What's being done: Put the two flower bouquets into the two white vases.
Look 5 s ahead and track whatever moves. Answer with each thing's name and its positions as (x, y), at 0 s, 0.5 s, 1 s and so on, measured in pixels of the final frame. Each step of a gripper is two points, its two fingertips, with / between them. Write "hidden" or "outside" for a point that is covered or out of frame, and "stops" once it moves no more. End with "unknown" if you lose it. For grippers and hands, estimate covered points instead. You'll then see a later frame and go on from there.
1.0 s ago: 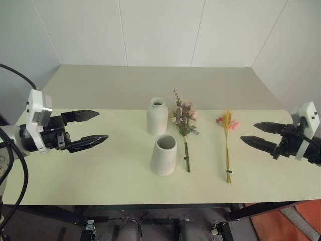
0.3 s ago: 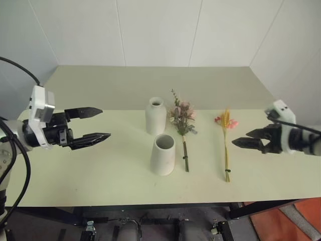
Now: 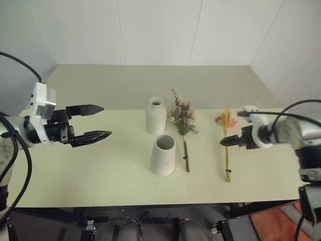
yellow wheat bouquet with pink flowers: (227, 140) (230, 140) (214, 61) (190, 35) (174, 30) (157, 26) (157, 39) (157, 67) stops
pink rose bouquet with greenery: (183, 125) (183, 125) (183, 125) (183, 125) (183, 125) (183, 125) (183, 125) (183, 125) (183, 125) (192, 104) (204, 77)
left gripper: (104, 109)/(112, 133) (105, 110)/(112, 134) (104, 104)/(113, 126) (101, 102)/(112, 122) (99, 103)/(111, 122) (97, 104)/(110, 123) (97, 105)/(110, 124) (96, 106)/(108, 126) (99, 102)/(110, 124) (97, 105)/(104, 130) (93, 111)/(96, 138)
right gripper: (224, 140)/(220, 143) (226, 139)/(224, 143) (210, 80)/(208, 82) (185, 53)/(183, 55) (169, 47)/(166, 49) (152, 42)/(150, 43) (152, 57)/(150, 58) (165, 81)/(150, 89) (196, 112)/(181, 119) (191, 113)/(188, 115) (200, 98)/(197, 100)

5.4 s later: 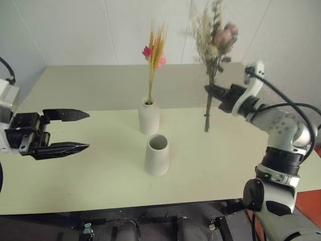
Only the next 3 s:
pink rose bouquet with greenery: (213, 56) (190, 29) (171, 43) (159, 73) (160, 92) (160, 97) (160, 97)
left gripper: (90, 115)/(90, 145) (95, 120)/(94, 152) (94, 117)/(94, 148) (94, 116)/(94, 146) (98, 112)/(98, 142) (102, 112)/(104, 140) (101, 118)/(105, 144)
right gripper: (206, 86)/(204, 88) (179, 59)/(176, 60) (159, 81)/(156, 83) (152, 112)/(150, 113) (187, 136)/(185, 150) (233, 135)/(229, 153) (252, 129)/(247, 148)

